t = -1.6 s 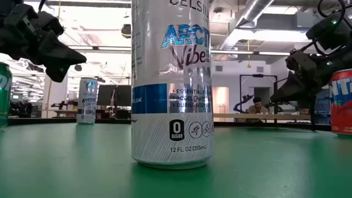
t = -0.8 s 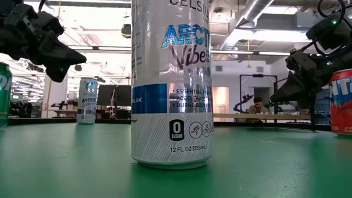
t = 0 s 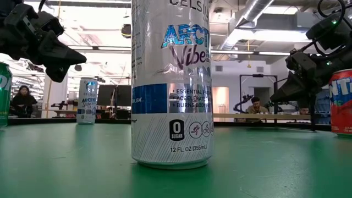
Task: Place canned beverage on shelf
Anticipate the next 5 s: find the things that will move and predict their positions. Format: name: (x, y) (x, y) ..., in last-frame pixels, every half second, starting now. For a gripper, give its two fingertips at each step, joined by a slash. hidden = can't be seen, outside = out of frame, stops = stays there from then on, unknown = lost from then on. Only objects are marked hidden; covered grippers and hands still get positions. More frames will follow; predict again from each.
robot's left gripper: (85, 60)/(85, 60) (85, 60)/(85, 60) (89, 60)/(89, 60) (93, 46)/(93, 46) (112, 27)/(112, 27) (144, 34)/(147, 36) (156, 23)/(157, 22) (161, 29)/(161, 26) stops
robot's right gripper: (270, 99)/(271, 100) (270, 99)/(271, 100) (270, 98)/(270, 99) (267, 94)/(267, 95) (255, 46)/(255, 47) (262, 26)/(262, 28) (296, 28)/(293, 40) (323, 37)/(328, 44) (337, 60)/(348, 62) (336, 76)/(349, 78) (335, 77)/(344, 78)

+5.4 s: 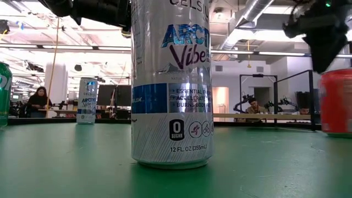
red Fanta can: (342, 103) (339, 103) (339, 103) (339, 103) (329, 101) (316, 99) (306, 98) (311, 100) (297, 117) (298, 118) (304, 118)
robot's left gripper: (161, 28)/(161, 26) (161, 30)/(161, 27) (161, 29)/(161, 27) (161, 29)/(161, 27) (161, 29)/(161, 27) (161, 29)/(161, 27) (161, 30)/(161, 27) (161, 28)/(162, 25) (160, 31)/(161, 28) (170, 41)/(169, 38) (169, 34)/(168, 30)
robot's right gripper: (314, 71)/(322, 73) (284, 57)/(289, 64) (290, 55)/(296, 67) (322, 61)/(323, 70) (349, 88)/(345, 89) (339, 88)/(337, 91) (326, 88)/(299, 90) (313, 75)/(292, 81) (302, 54)/(289, 65) (293, 52)/(278, 69) (326, 114)/(293, 118)

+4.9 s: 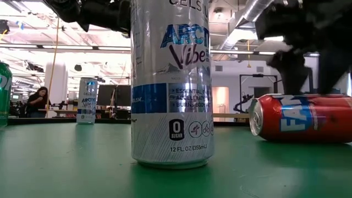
red Fanta can: (305, 118) (301, 118) (303, 118) (252, 68) (227, 63) (215, 81) (213, 88) (211, 93) stops
robot's left gripper: (169, 35)/(168, 30) (169, 35)/(167, 30) (169, 35)/(167, 30) (169, 35)/(167, 30) (169, 35)/(167, 30) (169, 35)/(167, 31) (169, 36)/(167, 31) (169, 35)/(167, 31) (169, 36)/(167, 33) (167, 41)/(166, 39) (166, 43)/(165, 41)
robot's right gripper: (322, 100)/(291, 107) (319, 124)/(286, 129) (305, 113)/(282, 117) (252, 68)/(253, 65) (222, 62)/(234, 67) (209, 82)/(221, 85) (207, 95)/(220, 97) (205, 98)/(221, 99) (204, 86)/(220, 87) (221, 72)/(233, 76) (225, 84)/(225, 84)

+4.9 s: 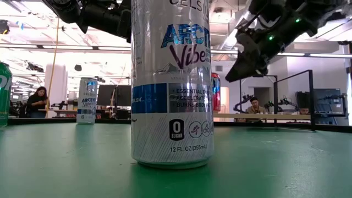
robot's left gripper: (166, 42)/(165, 40) (165, 47)/(164, 44) (164, 50)/(163, 48) (163, 52)/(162, 50) (163, 52)/(162, 50) (163, 53)/(162, 51) (163, 53)/(162, 51) (162, 53)/(162, 51) (163, 52)/(161, 48) (173, 22)/(161, 16) (175, 29)/(169, 18)
robot's right gripper: (225, 80)/(227, 81) (219, 93)/(219, 93) (213, 99)/(213, 99) (204, 101)/(204, 101) (196, 93)/(196, 93) (196, 91)/(196, 91) (195, 88)/(195, 88) (198, 92)/(198, 92) (202, 93)/(203, 93) (214, 52)/(215, 52) (219, 49)/(219, 50)

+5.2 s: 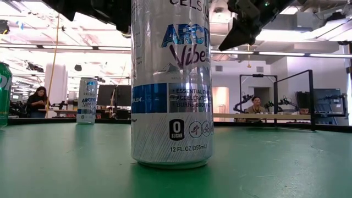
red Fanta can: hidden hidden hidden hidden hidden (202, 54) (207, 75) (205, 87) (205, 88) (204, 89) (204, 91)
robot's left gripper: (173, 36)/(166, 26) (180, 59)/(176, 54) (174, 79)/(169, 74) (178, 88)/(173, 83) (205, 45)/(203, 40) (210, 45)/(211, 41) (216, 72)/(217, 70) (214, 78)/(215, 76) (211, 81)/(213, 80) stops
robot's right gripper: (219, 50)/(220, 50) (220, 50)/(220, 51) (220, 51)/(220, 52) (222, 51)/(222, 51) (238, 46)/(238, 47) (241, 41)/(242, 41) (242, 45)/(242, 45) (242, 46)/(242, 46) stops

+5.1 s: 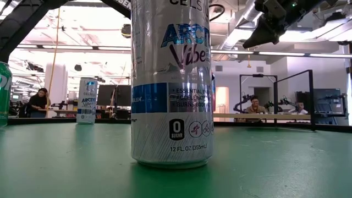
robot's left gripper: (212, 80)/(214, 78) (215, 69)/(217, 68) (195, 55)/(195, 49) (168, 47)/(167, 43) (151, 28)/(151, 25) (149, 32)/(148, 29) (119, 40)/(117, 31) (50, 41)/(39, 25) (39, 43)/(23, 23) (60, 55)/(47, 41) (54, 65)/(35, 50)
robot's right gripper: (243, 47)/(243, 48) (243, 48)/(243, 48) (230, 67)/(231, 67) (219, 80)/(219, 80) (209, 91)/(209, 91) (210, 89)/(211, 89) (217, 49)/(217, 49) (215, 42)/(215, 43) (214, 42)/(214, 43) stops

